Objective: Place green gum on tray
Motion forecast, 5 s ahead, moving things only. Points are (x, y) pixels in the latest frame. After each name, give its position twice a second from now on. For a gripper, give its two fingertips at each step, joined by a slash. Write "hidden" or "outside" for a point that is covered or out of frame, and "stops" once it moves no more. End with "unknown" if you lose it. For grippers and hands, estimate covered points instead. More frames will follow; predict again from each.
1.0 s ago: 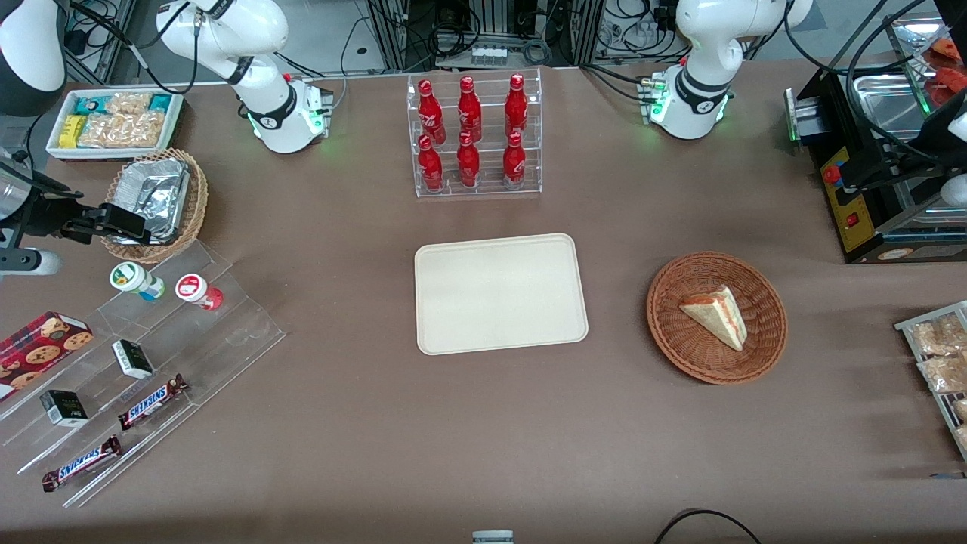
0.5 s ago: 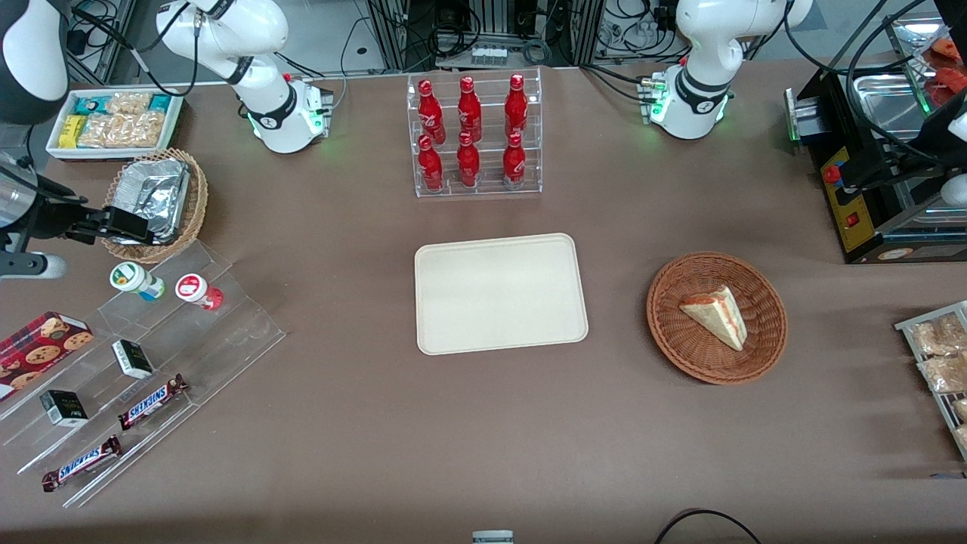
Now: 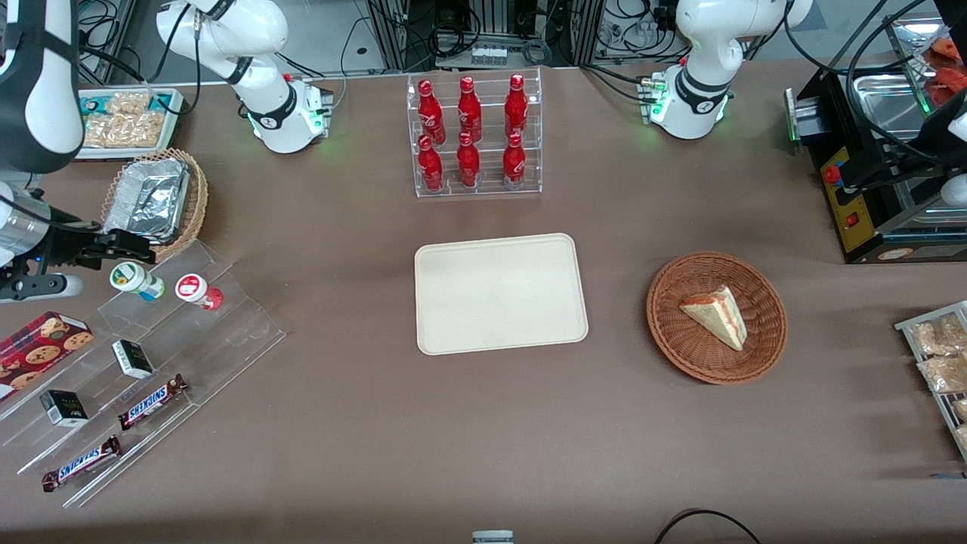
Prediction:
green and white gum bottle: (136, 281) (136, 281) (136, 281) (136, 281) (136, 281) (135, 280) (130, 276) (126, 272) (169, 263) (298, 257) (419, 271)
gripper: (103, 264)/(153, 259) (89, 282)/(136, 262) (91, 286)/(136, 262) (101, 289)/(146, 267) (106, 290)/(150, 267) (106, 290)/(150, 268) (110, 289)/(147, 270) (114, 285)/(141, 271) (136, 269)/(166, 252) (284, 251)/(315, 240) (403, 270)/(433, 266)

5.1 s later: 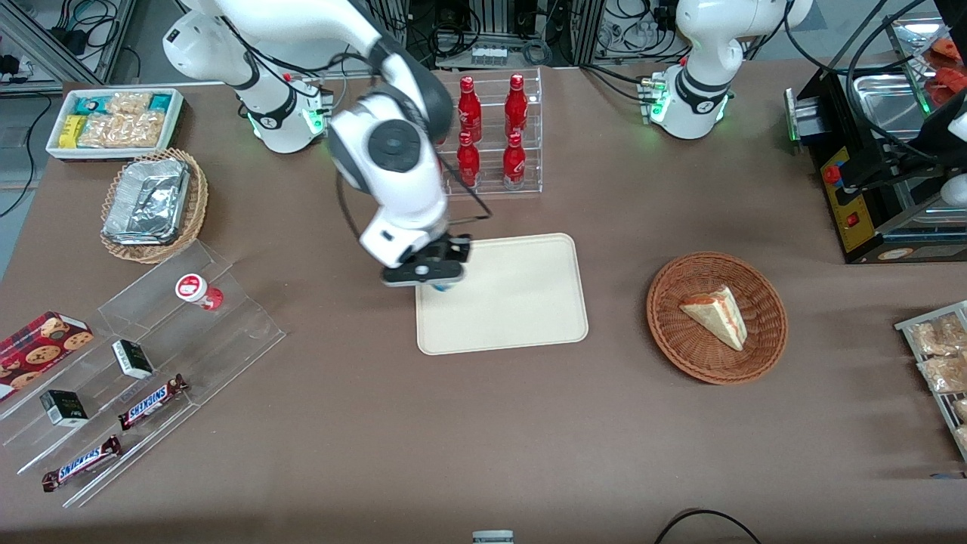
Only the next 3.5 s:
green and white gum bottle: (438, 274) (486, 280) (501, 282) (508, 277) stops
gripper: (419, 271)/(448, 268) (473, 279)/(499, 278) (488, 281)/(512, 280) (489, 274)/(521, 273) (481, 279)/(520, 278) (421, 285)/(465, 283) (293, 258)/(343, 258) (178, 210)/(230, 208)

